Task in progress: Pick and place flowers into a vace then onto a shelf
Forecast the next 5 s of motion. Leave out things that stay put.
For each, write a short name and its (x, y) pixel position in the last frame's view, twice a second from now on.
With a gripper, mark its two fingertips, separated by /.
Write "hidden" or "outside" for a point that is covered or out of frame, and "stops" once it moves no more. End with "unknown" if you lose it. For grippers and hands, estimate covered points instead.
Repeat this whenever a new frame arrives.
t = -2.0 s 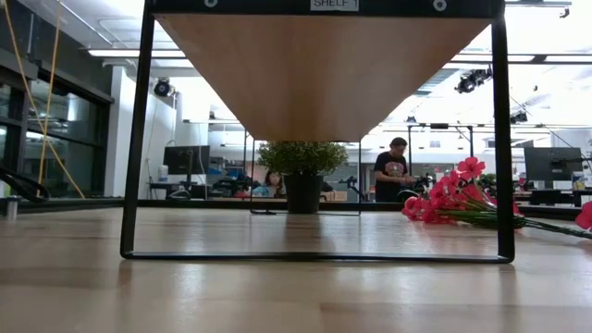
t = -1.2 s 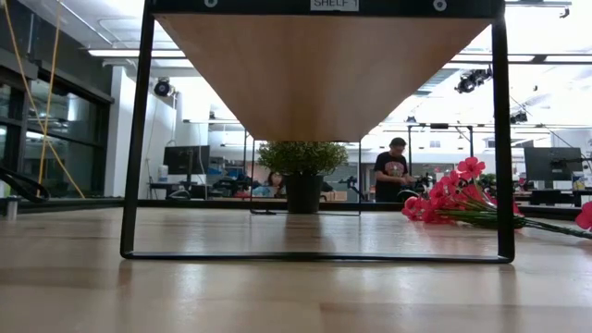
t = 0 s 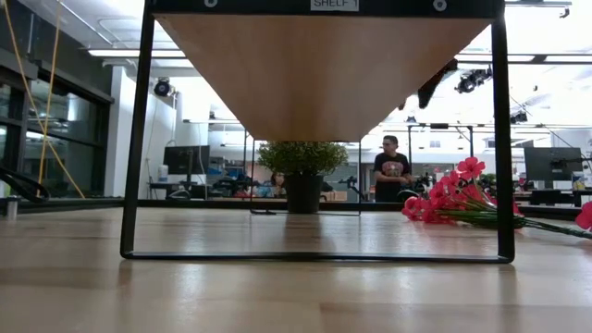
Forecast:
black robot gripper: (401, 110)/(422, 109) (409, 148)/(432, 146) (408, 179)/(434, 179) (411, 188)/(440, 189) (413, 204)/(448, 207) (406, 212)/(449, 215) (410, 217)/(453, 219) (413, 217)/(451, 219) (422, 217)/(441, 219) (426, 217)/(434, 218) (427, 211)/(434, 212)

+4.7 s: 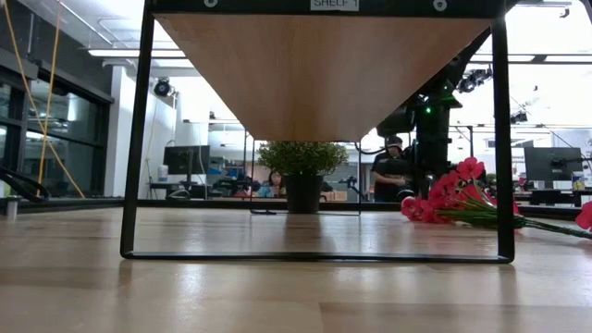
single pink rose: (441, 211) (444, 202) (448, 184) (454, 108) hidden hidden hidden hidden hidden hidden hidden
black robot gripper: (426, 217)/(434, 218) (428, 207)/(435, 208) (429, 190)/(436, 191) (430, 123)/(437, 125) outside outside outside outside outside outside outside

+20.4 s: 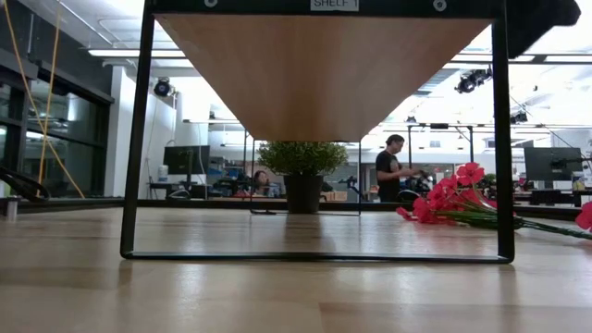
bunch of red flowers: (474, 206) (474, 206) (474, 206) (474, 206) (474, 206) (474, 206) (477, 210) (477, 210) (474, 207) (471, 200) (471, 174)
black robot gripper: (495, 51)/(509, 59) (501, 79)/(516, 87) (506, 106)/(524, 115) (509, 139)/(527, 143) (509, 174)/(525, 173) (503, 187)/(520, 186) (509, 233)/(542, 228) (509, 234)/(542, 228) (511, 233)/(529, 230) (505, 222)/(514, 221) (489, 189)/(497, 189)

